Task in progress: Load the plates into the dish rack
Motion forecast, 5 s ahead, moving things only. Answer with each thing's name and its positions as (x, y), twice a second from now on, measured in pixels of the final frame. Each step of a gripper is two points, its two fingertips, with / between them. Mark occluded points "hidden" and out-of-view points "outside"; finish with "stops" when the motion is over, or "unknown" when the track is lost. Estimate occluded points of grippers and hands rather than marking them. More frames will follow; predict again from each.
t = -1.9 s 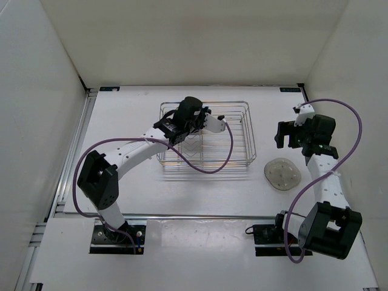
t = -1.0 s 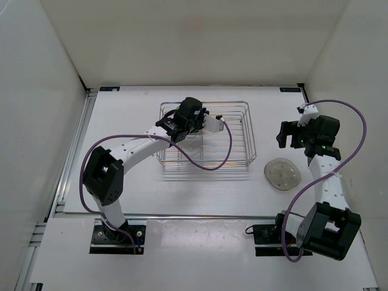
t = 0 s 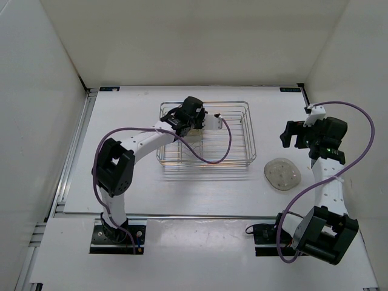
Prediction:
clear glass plate: (283, 174) (283, 174) (283, 174) (283, 174) (283, 174) (283, 174) (283, 174) (283, 174) (282, 174) (281, 177) (308, 123)
robot's left gripper: (192, 115)/(192, 115) (192, 111)/(193, 117) (185, 98)/(189, 112) (104, 122)/(121, 129) (112, 141)/(129, 146) (110, 142)/(127, 147) (96, 141)/(114, 144) (99, 143)/(117, 146) stops
robot's right gripper: (281, 135)/(302, 133) (282, 137)/(303, 135) (290, 141)/(312, 138) (292, 161)/(312, 160) (294, 169)/(310, 172) (297, 172)/(312, 176) (299, 173)/(309, 175) (296, 175)/(304, 176) (295, 177)/(298, 177) (296, 178)/(296, 178) (330, 119)/(330, 119)

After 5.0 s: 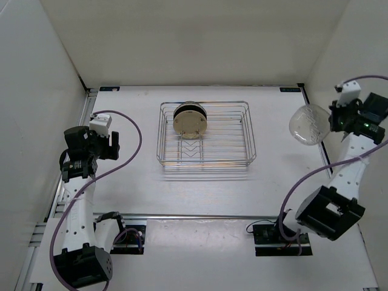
clear glass plate: (310, 124) (260, 87) (199, 88) (195, 110) (195, 113) (190, 119) (188, 117) (188, 113) (190, 119) (189, 118) (192, 123)
robot's left gripper: (101, 142)/(119, 146) (103, 143)/(120, 147) (105, 148)/(123, 151) stops
robot's right gripper: (330, 119)/(330, 119) (266, 73)/(266, 73) (202, 77)/(202, 77) (195, 99)/(195, 99) (201, 100)/(201, 100) (193, 108)/(193, 108) (192, 103)/(192, 103) (193, 99)/(193, 99) (194, 103)/(194, 103) (193, 105)/(193, 105) (195, 112)/(195, 112)

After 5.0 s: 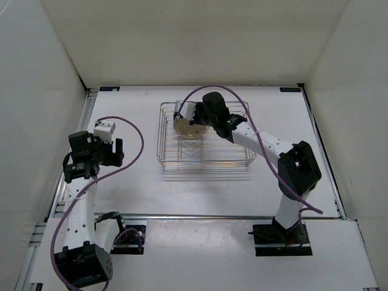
clear glass plate: (192, 122) (192, 125) (189, 127) (191, 129) stops
robot's right gripper: (195, 111)/(195, 111) (194, 115)/(194, 115) (190, 120)/(190, 120) (192, 123)/(192, 123) (193, 124)/(193, 124) (191, 123)/(191, 123) (192, 120)/(192, 120) (192, 124)/(193, 118) (196, 117)/(199, 104) (243, 62)/(261, 45) (285, 113)/(308, 110)

